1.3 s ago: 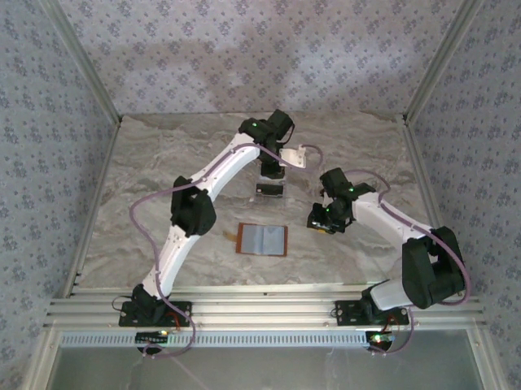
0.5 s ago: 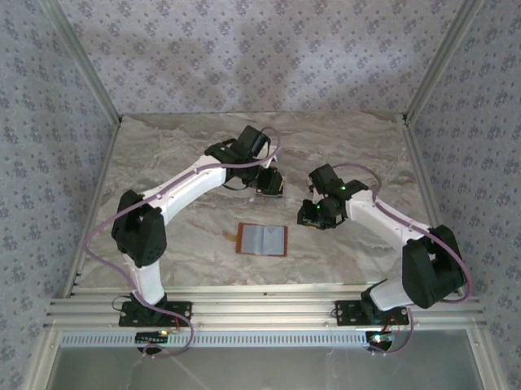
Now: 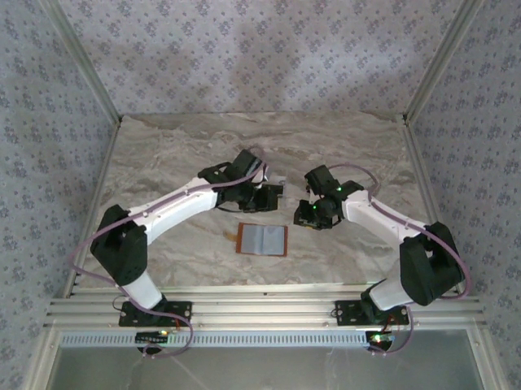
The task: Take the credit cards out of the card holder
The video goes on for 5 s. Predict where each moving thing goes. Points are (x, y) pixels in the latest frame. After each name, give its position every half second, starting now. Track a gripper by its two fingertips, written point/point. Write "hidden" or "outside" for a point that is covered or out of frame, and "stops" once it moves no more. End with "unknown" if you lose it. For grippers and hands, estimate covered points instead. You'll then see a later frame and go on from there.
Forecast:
robot's left gripper: (270, 208)/(276, 207) (278, 232)/(283, 230) (280, 244)/(285, 242) (278, 245)/(282, 243) (273, 244)/(276, 243) (272, 243)/(273, 243) (272, 243)/(273, 243) (272, 244)/(273, 244) (272, 244)/(272, 244) (262, 245)/(263, 245) (241, 244)/(242, 244)
robot's right gripper: (298, 223)/(304, 225) (300, 226)/(307, 228) (302, 227)/(309, 229) (303, 227)/(309, 229) (297, 227)/(304, 229) (285, 233)/(286, 233) (282, 234)/(282, 234) stops

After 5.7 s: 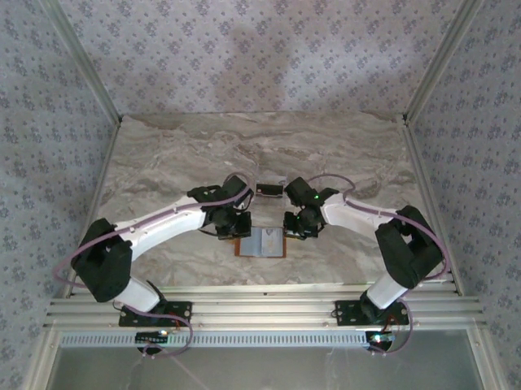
robot's left gripper: (245, 235)/(247, 235) (258, 236)/(261, 236) (260, 238)/(263, 237) (260, 241)/(263, 240) (262, 243)/(266, 241) (263, 243)/(270, 241) (256, 243)/(264, 241) (253, 244)/(259, 242) (258, 240)/(264, 238) stops
robot's right gripper: (289, 236)/(290, 237) (279, 237)/(287, 238) stops

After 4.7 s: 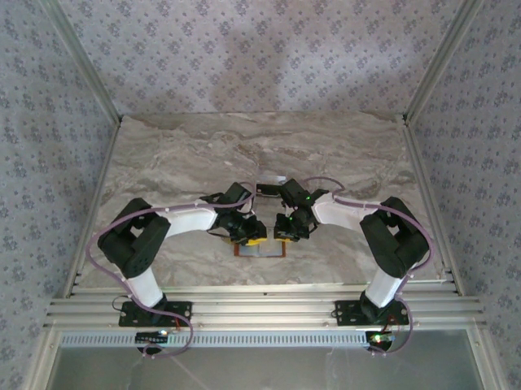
white credit card with grey print: (269, 242) (269, 242) (269, 242) (269, 242) (267, 241) (261, 240) (254, 235) (248, 225) (250, 207) (254, 187) (261, 175)
robot's left gripper: (259, 242)/(266, 239) (259, 242)/(265, 239) (258, 242)/(263, 240) (261, 243)/(264, 241) (263, 241)/(264, 241) (259, 240)/(260, 240) (250, 239)/(250, 239) (244, 222)/(244, 222) (251, 209)/(251, 209) (261, 183)/(261, 183) (269, 173)/(268, 174)
robot's right gripper: (278, 238)/(283, 239) (278, 238)/(283, 239) (278, 238)/(283, 239) (279, 238)/(283, 239) (280, 238)/(284, 239) (279, 238)/(284, 239) (279, 238)/(284, 239) (283, 236)/(288, 237) (297, 229)/(301, 230) (304, 231)/(309, 232) (308, 234)/(313, 235)

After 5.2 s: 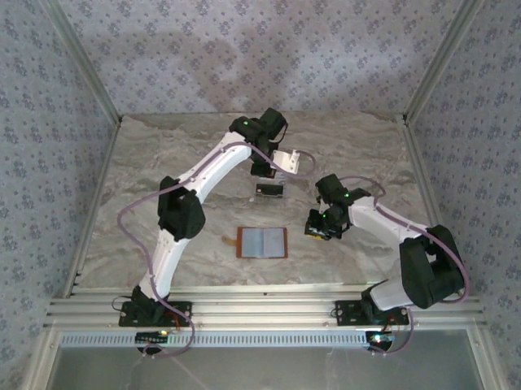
robot's left gripper: (272, 172)/(272, 172) (268, 177)/(268, 177) (268, 176)/(267, 179) (271, 164)/(270, 171) (269, 172)/(271, 178) (265, 180)/(272, 184) (267, 198)/(275, 197) (267, 224)/(273, 223) (280, 236)/(284, 235) (280, 243)/(284, 242) (277, 244)/(279, 244)
robot's right gripper: (309, 234)/(313, 236) (310, 235)/(314, 237) (309, 235)/(314, 237) (310, 236)/(314, 237) (307, 235)/(311, 236) (298, 233)/(303, 234) (294, 232)/(299, 233) stops

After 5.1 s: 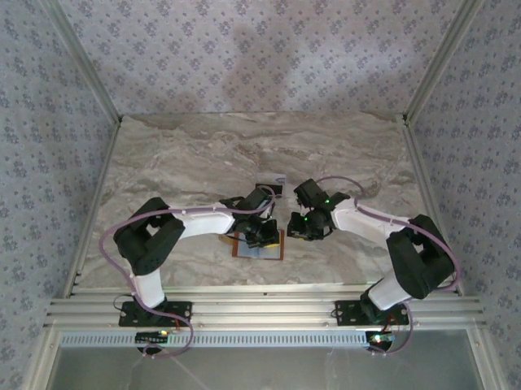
robot's left gripper: (276, 244)/(278, 244) (275, 244)/(276, 244) (275, 244)/(275, 244) (274, 245)/(275, 245) (274, 245)/(274, 245) (268, 246)/(268, 246) (254, 248)/(255, 248) (240, 245)/(249, 245) (228, 239)/(237, 240) (217, 235)/(226, 234) (242, 233)/(250, 232)
robot's right gripper: (291, 235)/(296, 236) (285, 237)/(285, 237) (281, 237)/(281, 237) (281, 238)/(281, 238) (279, 238)/(280, 238) (278, 238)/(279, 238) (279, 238)/(279, 238) (278, 238)/(278, 238) (280, 239)/(280, 239) (285, 238)/(289, 239) (274, 238)/(282, 241)

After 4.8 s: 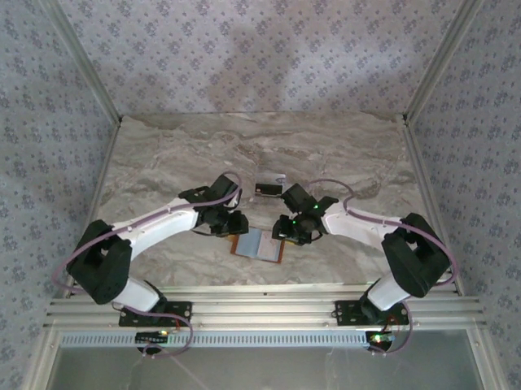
robot's left gripper: (237, 232)/(245, 231) (244, 234)/(251, 232) (254, 238)/(260, 237) (262, 238)/(266, 237) (262, 239)/(265, 238) (261, 240)/(266, 239) (265, 241)/(270, 239) (264, 241)/(270, 240) (258, 240)/(264, 239) (254, 240)/(259, 238) (259, 239)/(263, 237)

